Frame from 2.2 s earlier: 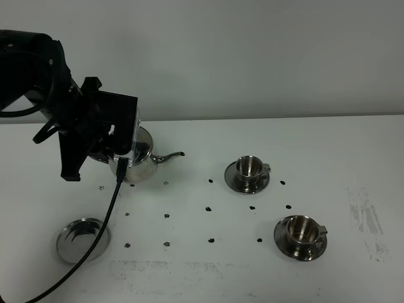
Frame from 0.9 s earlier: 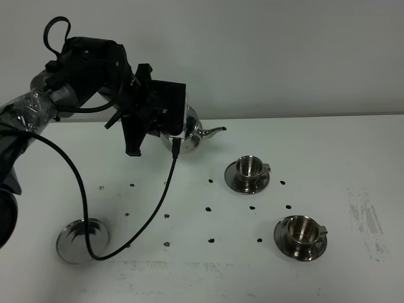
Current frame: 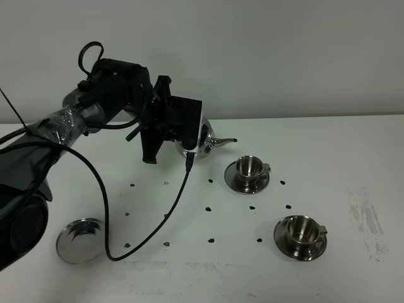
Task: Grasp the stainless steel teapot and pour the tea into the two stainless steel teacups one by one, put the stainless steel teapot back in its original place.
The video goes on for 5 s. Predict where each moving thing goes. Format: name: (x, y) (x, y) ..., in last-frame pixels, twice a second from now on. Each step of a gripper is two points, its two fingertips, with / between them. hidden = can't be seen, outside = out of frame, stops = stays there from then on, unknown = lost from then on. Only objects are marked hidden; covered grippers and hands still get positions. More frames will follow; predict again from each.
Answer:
stainless steel teapot: (195, 137) (211, 139) (207, 132) (206, 130) (207, 130) (211, 132) (213, 129) (216, 128) (218, 128) (219, 127) (221, 126)
black robot gripper: (171, 138)/(170, 133) (186, 137)/(186, 132) (184, 130)/(184, 125) (184, 126)/(185, 120) (185, 125)/(186, 119) (189, 125)/(190, 120) (192, 121)/(194, 116) (195, 119)/(196, 114) (198, 118)/(200, 113) (200, 116)/(202, 111) (202, 113)/(204, 108)

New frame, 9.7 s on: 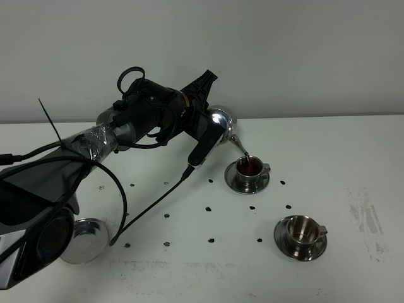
stainless steel teapot: (219, 125) (219, 123) (220, 121) (217, 124) (209, 127) (189, 132) (196, 151) (196, 158) (195, 158) (196, 125) (232, 129)
black robot gripper: (202, 110)/(204, 105) (202, 109)/(204, 103) (202, 107)/(204, 102) (197, 116)/(198, 111) (186, 135)/(184, 130) (169, 153)/(164, 148) (179, 172)/(173, 167) (179, 178)/(174, 173) (178, 177)/(172, 173) (172, 143)/(167, 138) (204, 131)/(203, 124)

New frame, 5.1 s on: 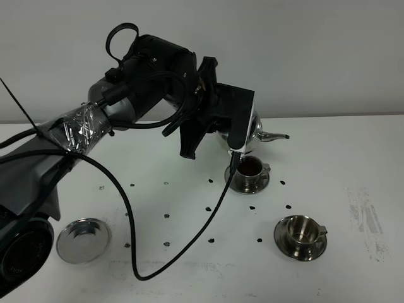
stainless steel teapot: (239, 130) (251, 130) (268, 137) (272, 142) (276, 147) (280, 152) (277, 154) (276, 162) (276, 173) (277, 171) (279, 170)
black robot gripper: (210, 129)/(210, 122) (223, 122)/(224, 116) (241, 124)/(243, 118) (246, 127)/(249, 121) (251, 130)/(254, 124) (256, 133)/(259, 127) (254, 133)/(258, 127) (255, 140)/(259, 134) (257, 149)/(261, 144) (260, 147)/(264, 142) (263, 144)/(267, 139)

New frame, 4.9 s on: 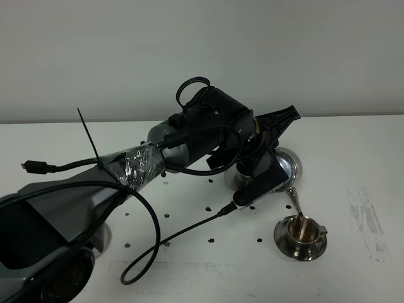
black robot gripper: (263, 145)/(267, 140) (263, 143)/(268, 138) (265, 142)/(269, 137) (265, 141)/(270, 136) (266, 141)/(271, 136) (269, 140)/(273, 136) stops

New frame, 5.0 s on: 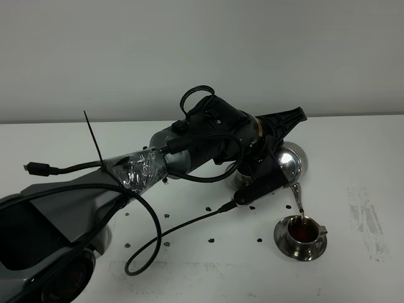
stainless steel teapot: (285, 165) (287, 165) (288, 166) (288, 166) (287, 167) (285, 169) (270, 164) (256, 175) (245, 197) (238, 212) (221, 196)
black robot gripper: (271, 139)/(275, 134) (273, 139)/(278, 135) (274, 140)/(279, 135) (275, 140)/(279, 136) (271, 142)/(276, 138) (263, 148)/(267, 142) (244, 169)/(241, 163) (230, 192)/(224, 187) (220, 216)/(214, 210) (214, 230)/(208, 225) (198, 216)/(193, 210)

